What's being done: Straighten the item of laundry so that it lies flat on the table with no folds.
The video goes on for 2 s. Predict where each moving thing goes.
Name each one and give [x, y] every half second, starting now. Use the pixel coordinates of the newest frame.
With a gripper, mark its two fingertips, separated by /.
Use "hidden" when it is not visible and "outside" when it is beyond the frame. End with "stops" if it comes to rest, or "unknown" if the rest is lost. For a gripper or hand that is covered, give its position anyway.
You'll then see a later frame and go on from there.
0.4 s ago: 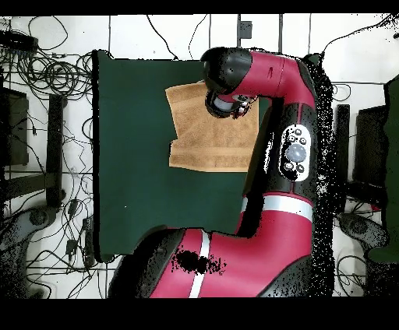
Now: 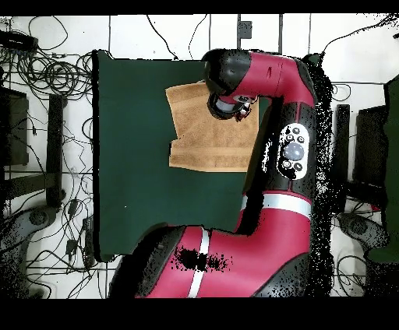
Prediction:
gripper: [228, 115]/[240, 119] [236, 120]/[236, 120] [237, 120]/[237, 120] [247, 115]/[247, 115] [256, 114]/[256, 114]

